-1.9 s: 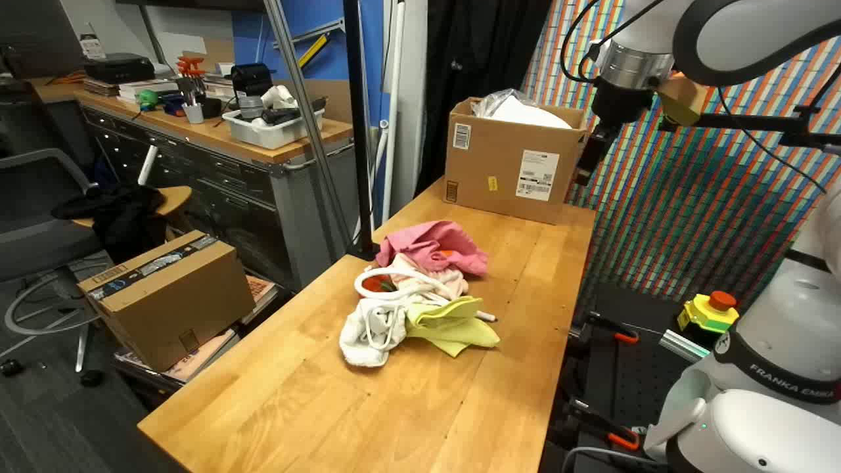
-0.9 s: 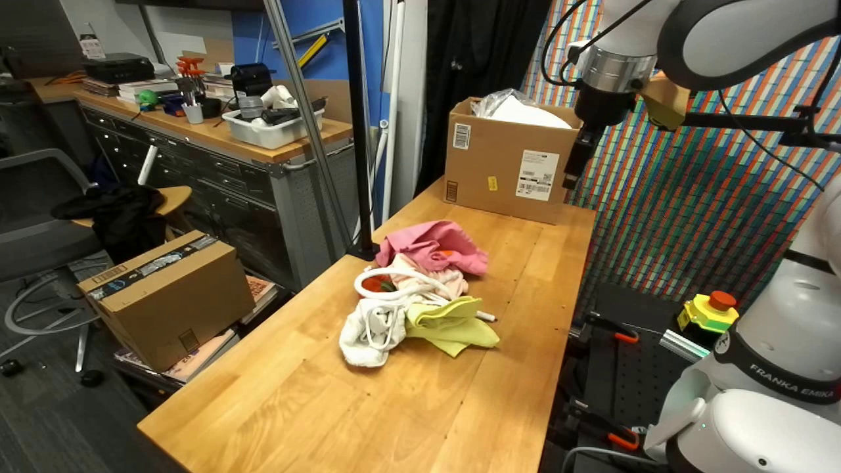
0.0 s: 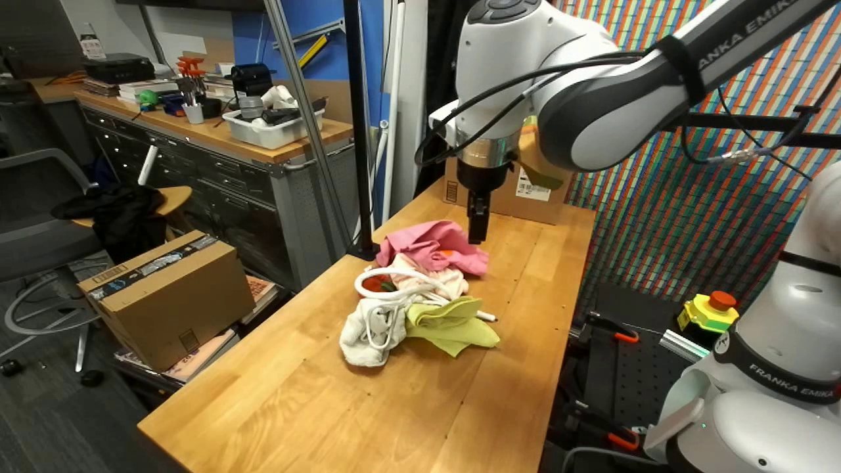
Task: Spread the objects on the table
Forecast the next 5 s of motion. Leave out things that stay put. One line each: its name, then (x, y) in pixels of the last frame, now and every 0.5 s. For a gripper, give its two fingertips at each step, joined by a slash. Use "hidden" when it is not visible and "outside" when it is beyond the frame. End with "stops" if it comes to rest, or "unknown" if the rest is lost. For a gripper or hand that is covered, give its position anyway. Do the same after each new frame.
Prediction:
pink cloth: (432, 248) (432, 248) (432, 248) (432, 248) (433, 249) (434, 251) (434, 252) (435, 254) (434, 245) (432, 230) (445, 215)
gripper: (474, 202)/(475, 240) (441, 209)/(438, 243) (422, 207)/(419, 237) (419, 221)/(413, 246) (427, 228)/(416, 250) (433, 234)/(422, 256) (434, 245)/(429, 256) (436, 240)/(436, 241) (440, 211)/(439, 213) (453, 187)/(452, 188) (465, 159)/(464, 160)

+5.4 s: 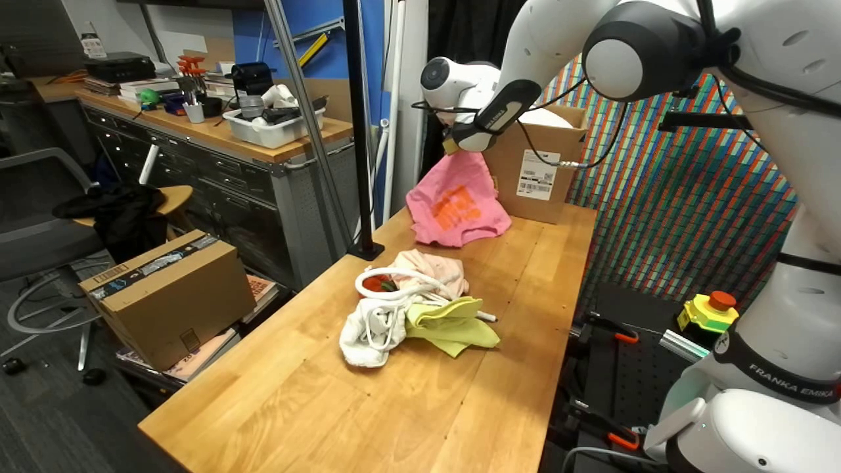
pink cloth: (456, 202) (459, 188) (461, 175) (457, 176) (456, 186) (455, 196) (455, 204) stops
gripper: (470, 136)/(469, 137) (474, 108)/(472, 109) (477, 89)/(476, 89) (470, 95)/(468, 95) (461, 140)/(459, 141) (475, 163)/(474, 164) (483, 167)/(475, 177) (468, 178)/(456, 203) (467, 211)/(462, 238) (465, 250)/(472, 279) (461, 264)/(476, 294)

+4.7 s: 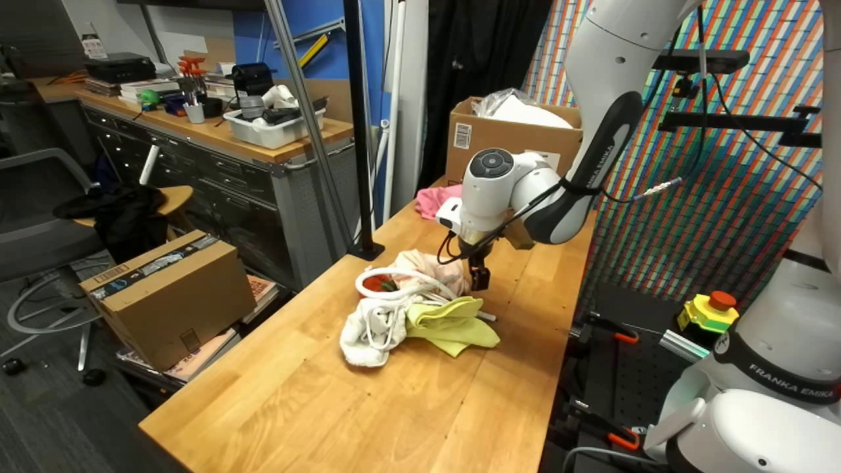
yellow-green cloth: (452, 325) (452, 325) (452, 325) (452, 325) (452, 325) (452, 325) (452, 326) (452, 325) (452, 322) (454, 308) (462, 275)
gripper: (464, 259)/(475, 288) (459, 264)/(476, 294) (469, 276)/(486, 304) (471, 284)/(489, 311) (467, 285)/(484, 312) (456, 287)/(471, 316) (461, 299)/(475, 323) (464, 308)/(468, 317) (463, 308)/(464, 309) (463, 269)/(464, 270) (469, 208)/(470, 209)

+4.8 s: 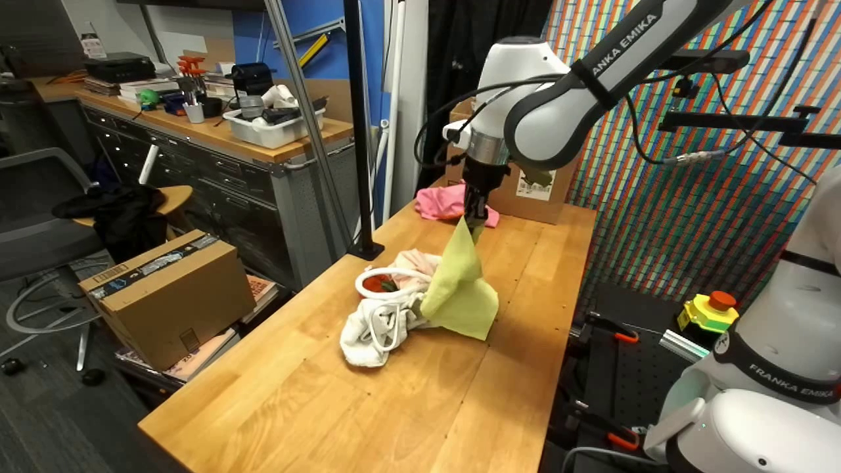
yellow-green cloth: (460, 289) (466, 255) (472, 224) (492, 209) (510, 213) (525, 225) (528, 236) (529, 241) stops
gripper: (466, 232)/(467, 233) (476, 179)/(476, 180) (490, 156)/(489, 157) (513, 144)/(513, 145) (537, 137)/(536, 138) (551, 160)/(550, 161) (556, 180)/(555, 181) (562, 187)/(561, 188) (561, 186)/(555, 198) (560, 174)/(547, 202) (545, 168)/(535, 198)

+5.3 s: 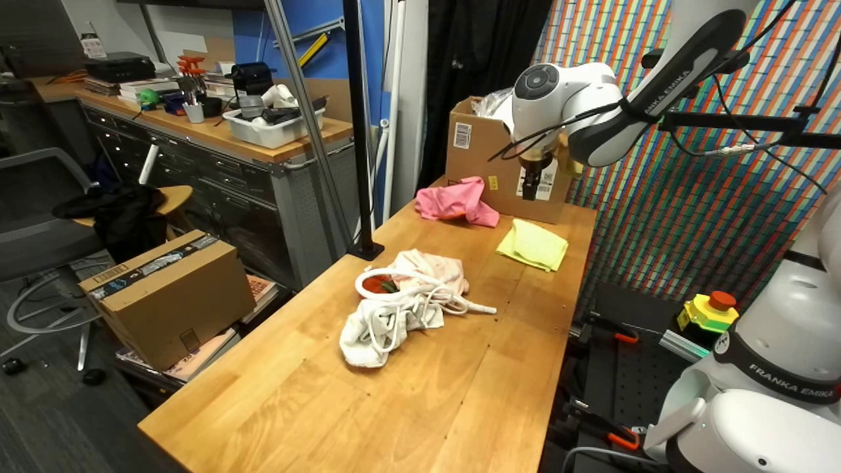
gripper: (538, 166)/(531, 196) (501, 186)/(502, 217) (465, 222)/(474, 257) (438, 229)/(447, 266) (421, 239)/(422, 275) (414, 242)/(410, 275) (417, 234)/(408, 264) (415, 237)/(406, 268) (400, 251)/(396, 285) (387, 244)/(385, 280) (387, 233)/(384, 269)

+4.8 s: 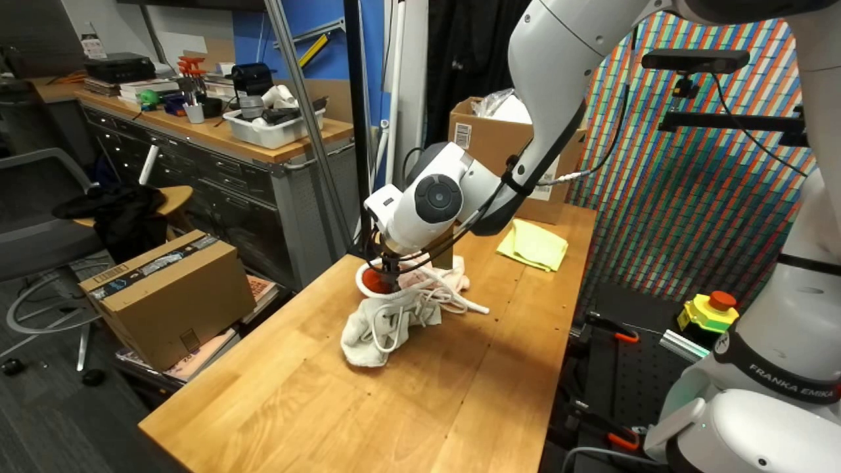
white rope: (413, 296) (413, 296) (412, 295) (411, 292) (408, 290) (403, 287) (397, 286) (392, 291) (393, 314) (398, 347) (398, 365)
gripper: (385, 235)/(383, 271) (389, 234)/(386, 269) (386, 231)/(383, 266) (383, 235)/(381, 254) (383, 240)/(382, 244) (373, 232)/(372, 236) (365, 221)/(363, 226) (357, 231)/(355, 236) (372, 274)/(372, 279) (377, 323)/(378, 329) (372, 361)/(375, 368)

